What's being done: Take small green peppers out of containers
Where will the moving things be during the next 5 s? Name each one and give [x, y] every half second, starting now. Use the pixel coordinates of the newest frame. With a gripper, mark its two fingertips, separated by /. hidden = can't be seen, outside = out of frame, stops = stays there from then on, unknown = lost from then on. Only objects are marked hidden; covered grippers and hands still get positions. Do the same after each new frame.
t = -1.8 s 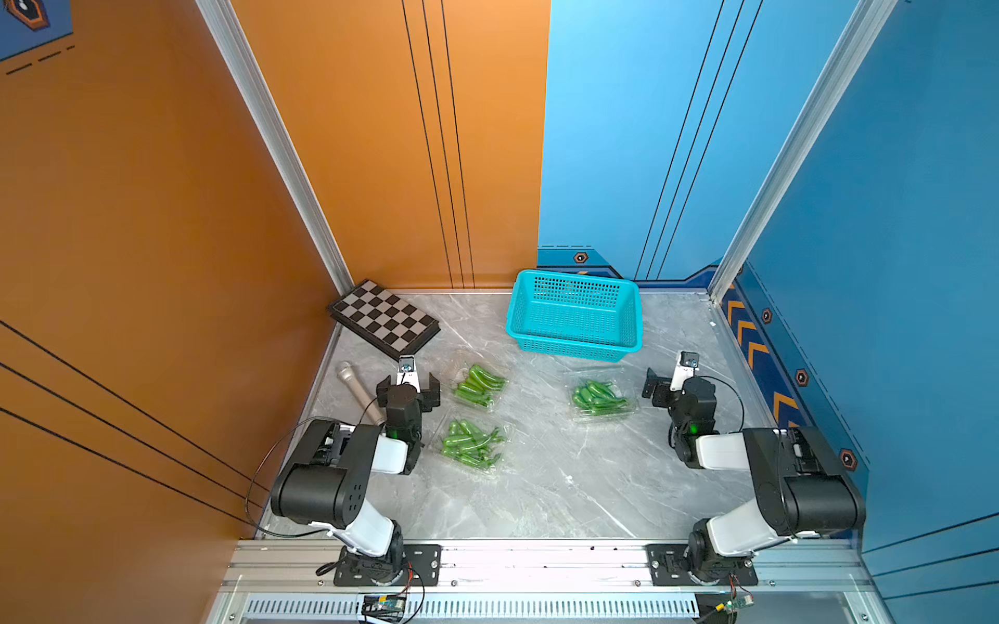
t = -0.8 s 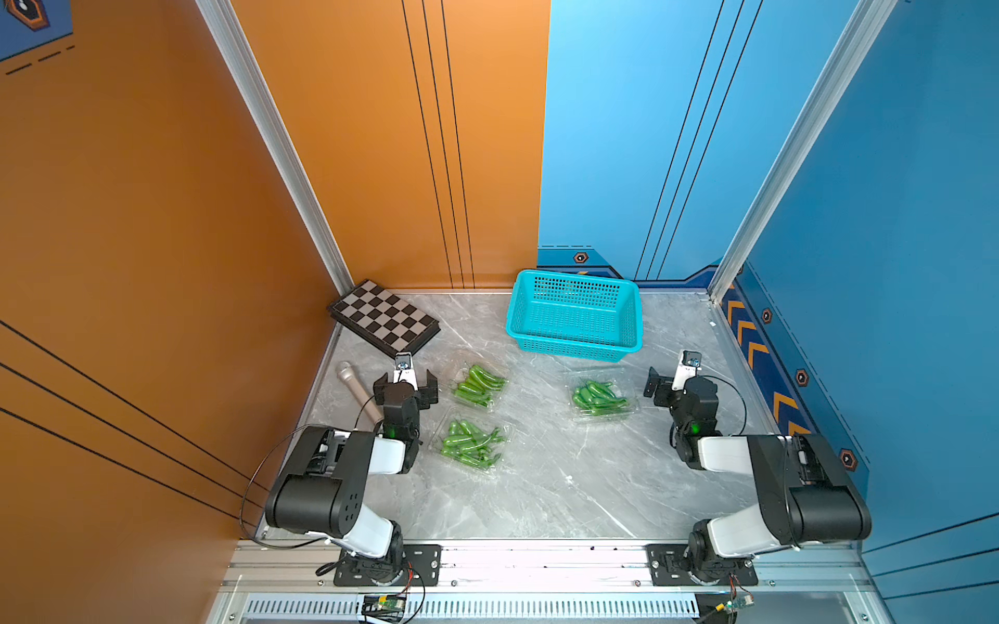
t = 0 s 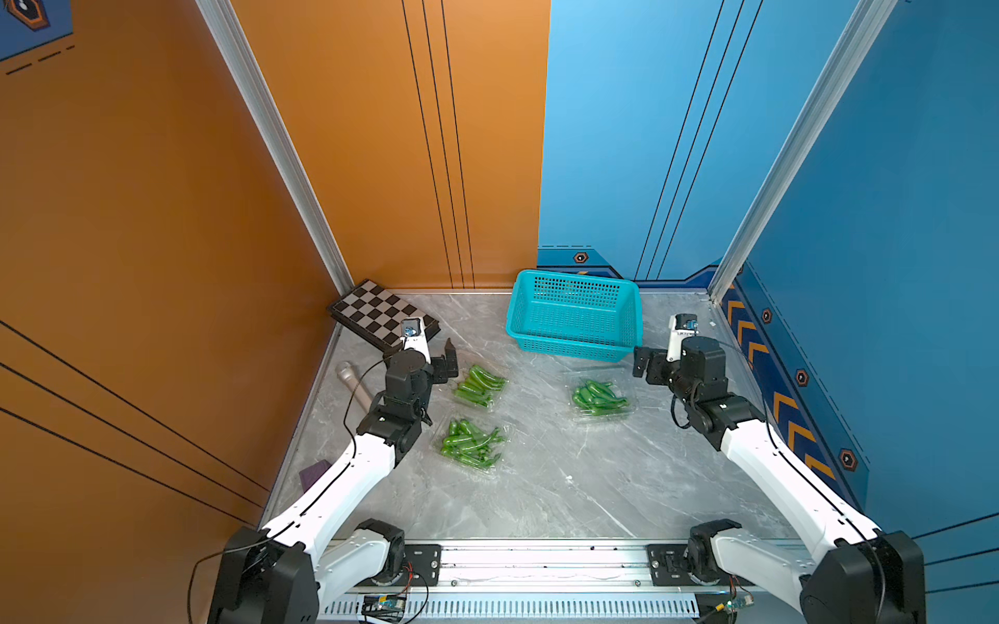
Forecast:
teal plastic basket: [574, 314] [574, 314] [574, 314] [572, 313] [560, 313] [533, 332] [520, 344] stops
clear clamshell of green peppers: [479, 384] [479, 384] [479, 384] [479, 386] [478, 388] [468, 405] [460, 419] stops
clear clamshell of green peppers: [471, 443] [471, 443] [471, 443] [471, 443] [471, 443] [467, 461] [464, 477] stops
robot's left gripper: [408, 343]/[449, 341] [494, 371]/[527, 374] [512, 371]/[544, 376] [491, 349]/[524, 352] [467, 352]/[499, 351] [460, 355]/[493, 353] [455, 359]/[488, 358] [469, 368]/[500, 366] [523, 398]/[552, 397] [547, 416]/[573, 414] [551, 415]/[571, 411]
robot's right gripper: [636, 349]/[677, 352] [614, 373]/[653, 380] [625, 339]/[659, 353] [619, 320]/[642, 331] [616, 329]/[622, 331] [590, 341]/[596, 341] [577, 348]/[584, 349] [579, 333]/[608, 334] [610, 342]/[642, 347] [624, 390]/[654, 402] [628, 380]/[652, 395]

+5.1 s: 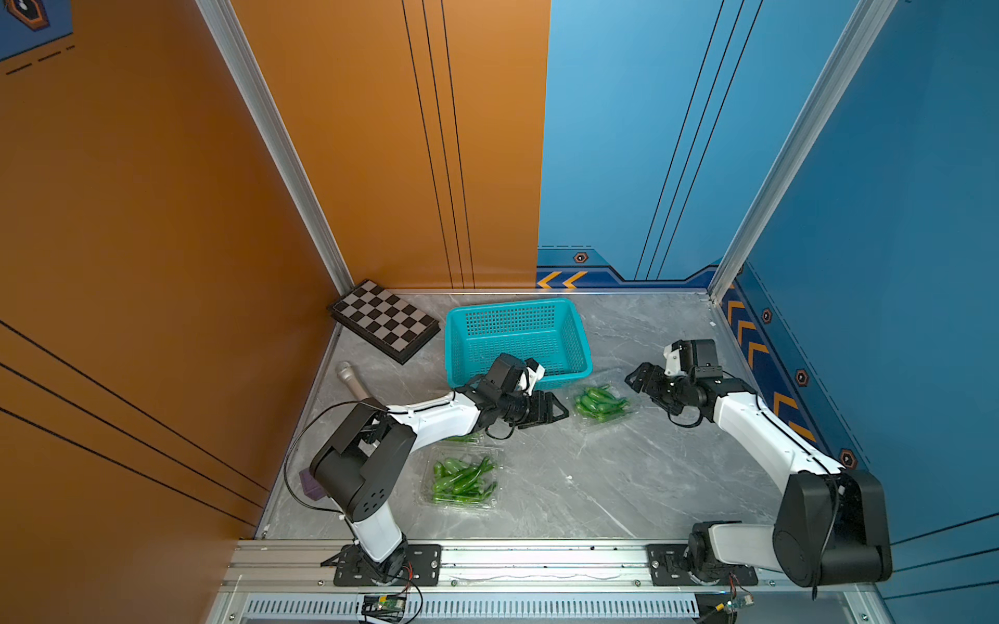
robot's left gripper: [549, 418]/[568, 414] [550, 413]/[564, 409] [554, 408]/[567, 405] [555, 415]/[568, 413] [556, 414]/[571, 413] [544, 447]/[561, 446] [543, 435]/[560, 431] [542, 419]/[558, 413] [557, 426]/[571, 422] stops

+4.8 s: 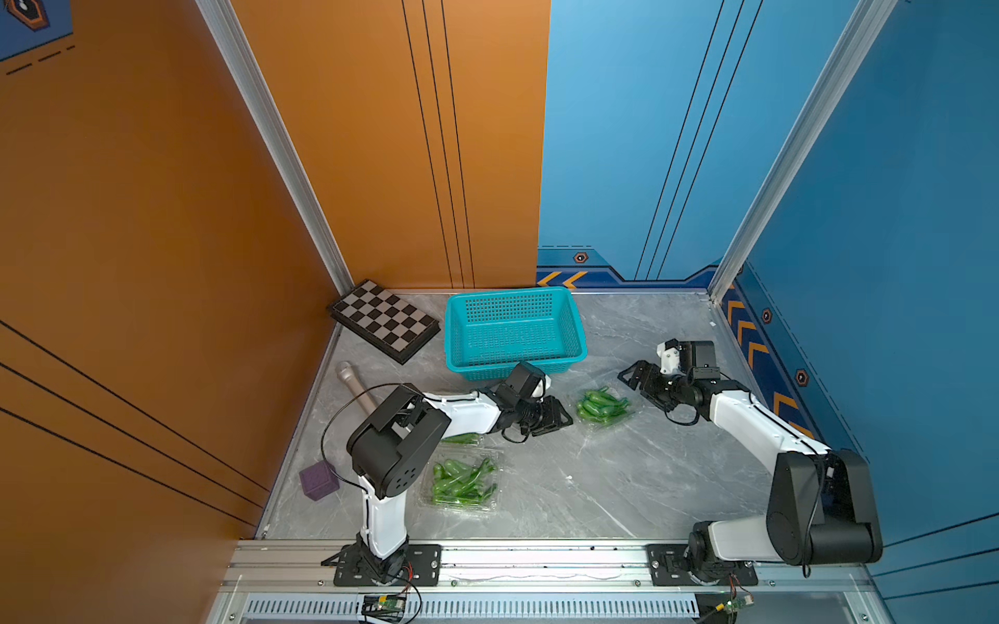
robot's right gripper: [619, 376]/[640, 392] [616, 378]/[637, 393] [613, 379]/[634, 395] [612, 379]/[634, 395] [611, 379]/[633, 394] [611, 379]/[633, 394] [607, 380]/[629, 395] [606, 380]/[630, 392] [603, 384]/[634, 381] [579, 422]/[606, 398] [578, 424]/[600, 399]

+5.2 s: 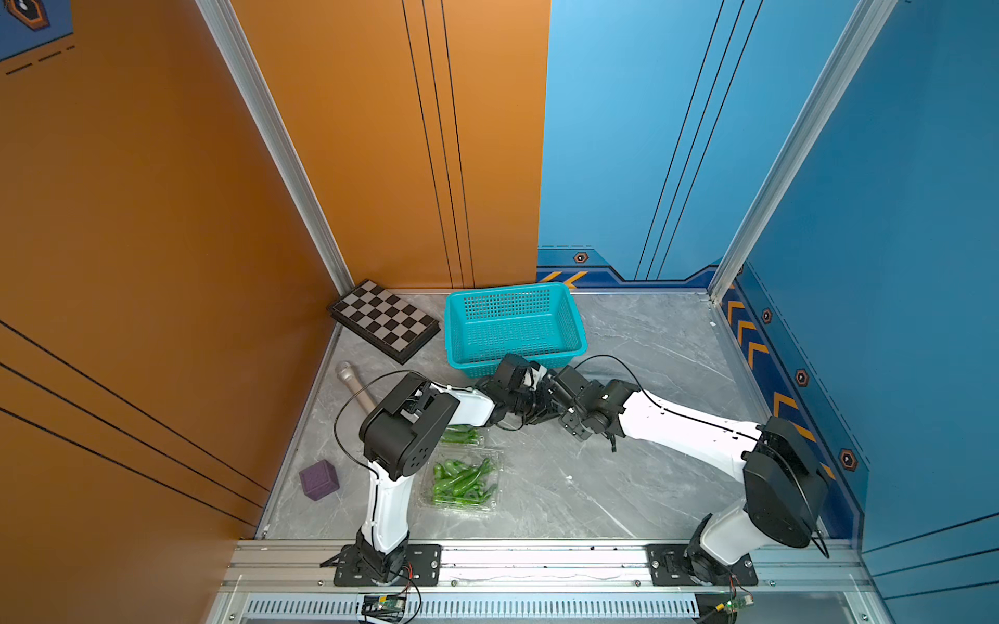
robot's left gripper: [566, 411]/[569, 408] [567, 409]/[569, 408] [566, 408]/[568, 407] [565, 409]/[568, 407] [561, 411]/[568, 407] [559, 407]/[570, 401] [559, 402]/[570, 395] [548, 413]/[561, 405] [533, 405]/[548, 399] stops
robot's right gripper: [575, 420]/[596, 396] [586, 405]/[595, 394] [597, 392]/[607, 382] [605, 386]/[626, 370] [616, 367]/[646, 355] [615, 365]/[644, 356] [593, 407]/[612, 401] [583, 418]/[601, 411] [587, 416]/[602, 411] [587, 410]/[599, 406] [589, 404]/[596, 402]

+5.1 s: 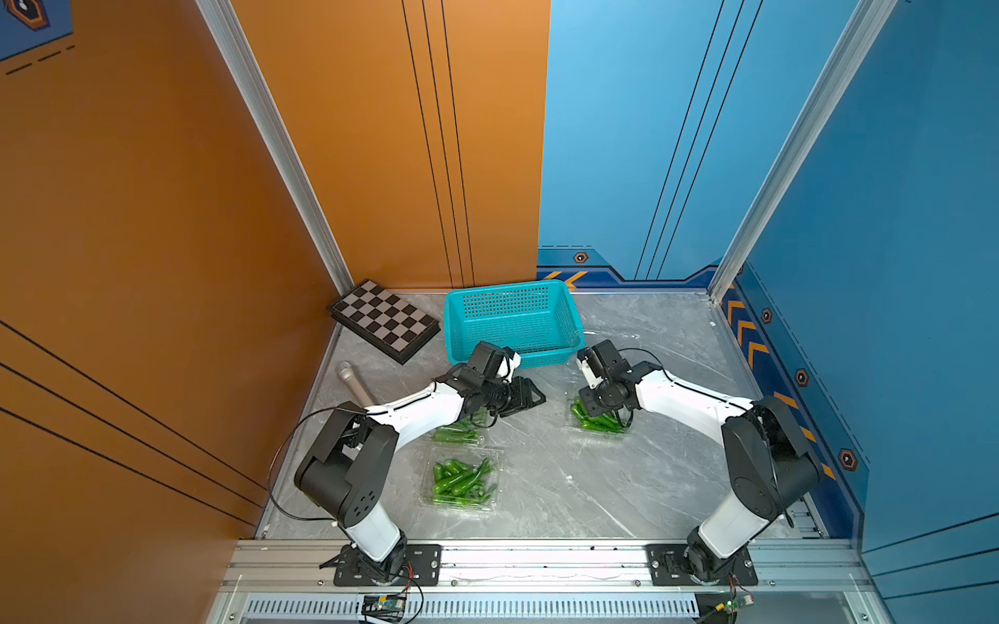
pair of small green peppers: [596, 410] [596, 402] [601, 382] [596, 368] [559, 323] [546, 317] stops
robot's right gripper: [589, 403]/[596, 400] [591, 389]/[598, 386] [596, 374]/[603, 372] [591, 357]/[597, 355] [550, 299]/[556, 298] [537, 305]/[547, 305] [555, 295]/[578, 292] [594, 409]/[618, 402] [588, 430]/[608, 421] [585, 438]/[603, 429] [597, 430]/[617, 423]

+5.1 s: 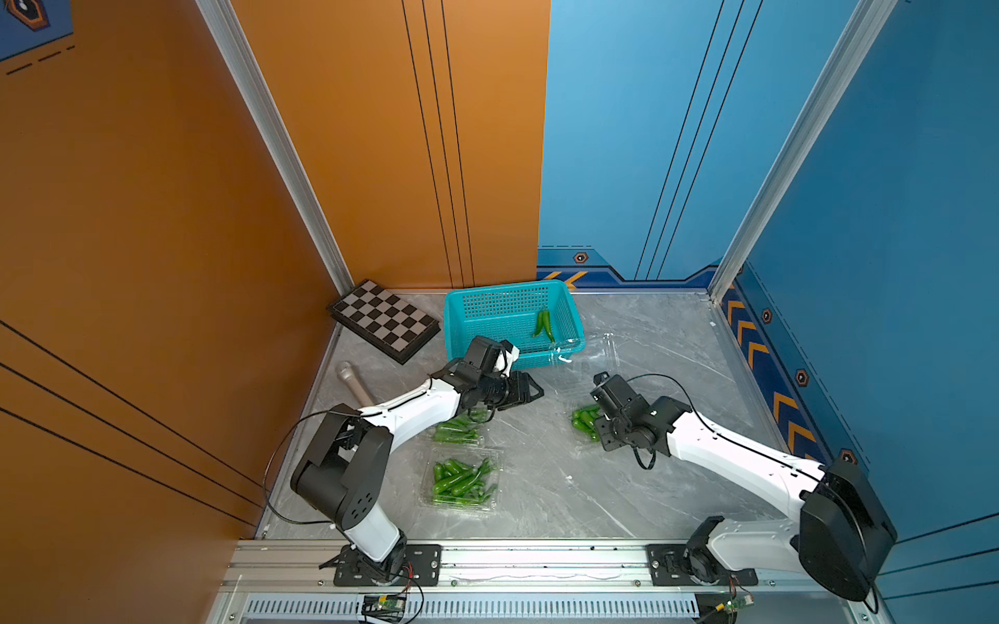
clear clamshell of green peppers: [593, 392] [593, 392] [578, 386] [570, 385] [570, 385] [570, 385] [572, 387] stops
robot's right gripper: [601, 431]/[620, 424] [599, 436]/[618, 428] [585, 422]/[607, 412] [581, 419]/[591, 414] [582, 408]/[589, 405] [580, 412]/[584, 410] [579, 404]/[583, 402] [585, 372]/[588, 371] [567, 362]/[577, 358] [569, 419]/[582, 414] [570, 415]/[583, 409]

